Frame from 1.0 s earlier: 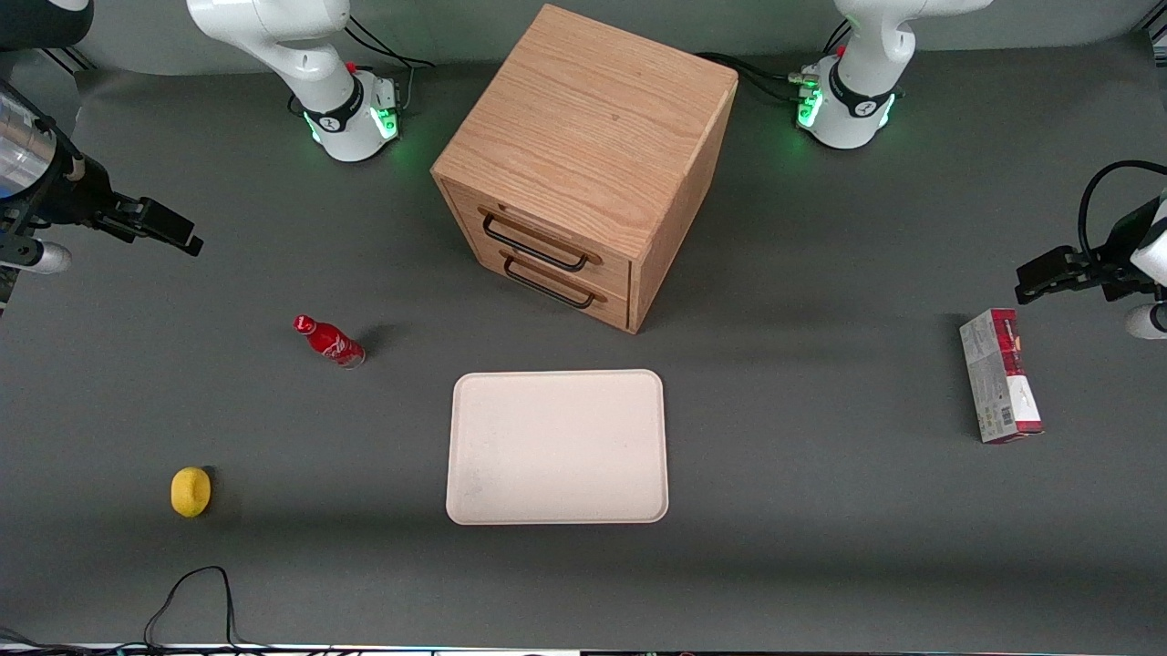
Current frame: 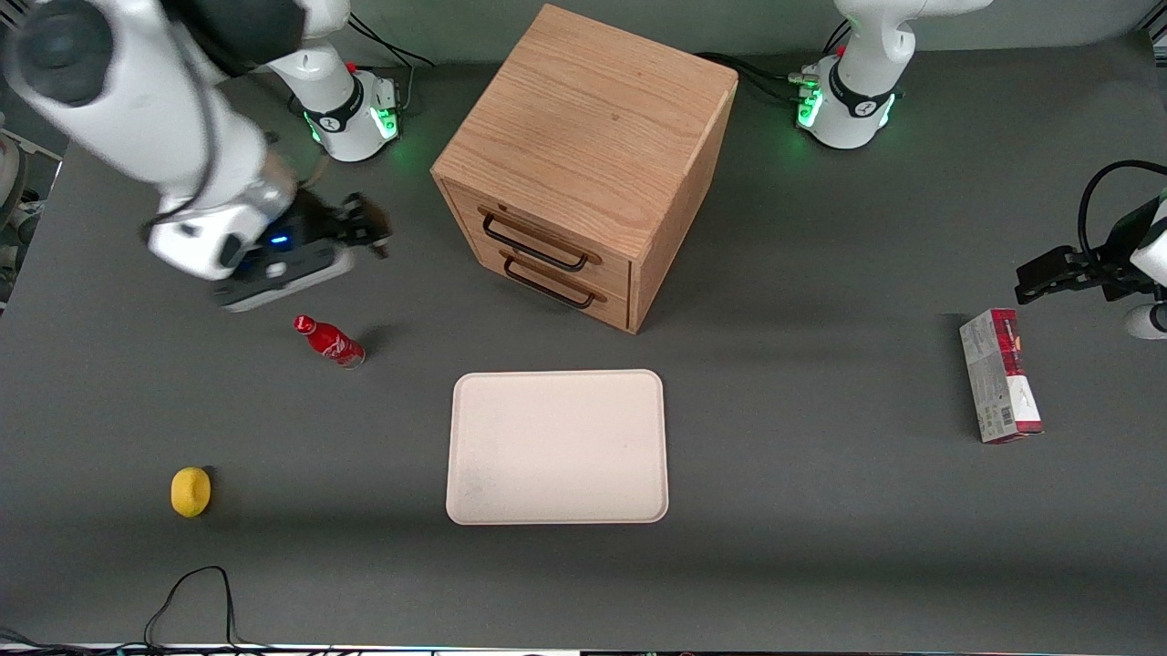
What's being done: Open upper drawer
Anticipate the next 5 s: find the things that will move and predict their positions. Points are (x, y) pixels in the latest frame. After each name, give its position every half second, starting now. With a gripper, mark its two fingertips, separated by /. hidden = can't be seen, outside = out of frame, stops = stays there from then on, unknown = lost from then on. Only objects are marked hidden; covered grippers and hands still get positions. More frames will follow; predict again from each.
wooden upper drawer with black handle: (576, 177) (576, 177) (576, 177) (576, 177) (576, 177) (565, 197) (550, 222) (534, 249) (518, 276) (511, 288) (507, 295)
gripper: (315, 278)/(381, 252) (430, 252)/(485, 209) (467, 268)/(513, 224) (498, 288)/(539, 247) (499, 294)/(539, 253) (498, 301)/(537, 258) (458, 342)/(497, 298) (443, 370)/(481, 325) (423, 405)/(463, 360) (405, 419)/(448, 376) (305, 392)/(358, 351)

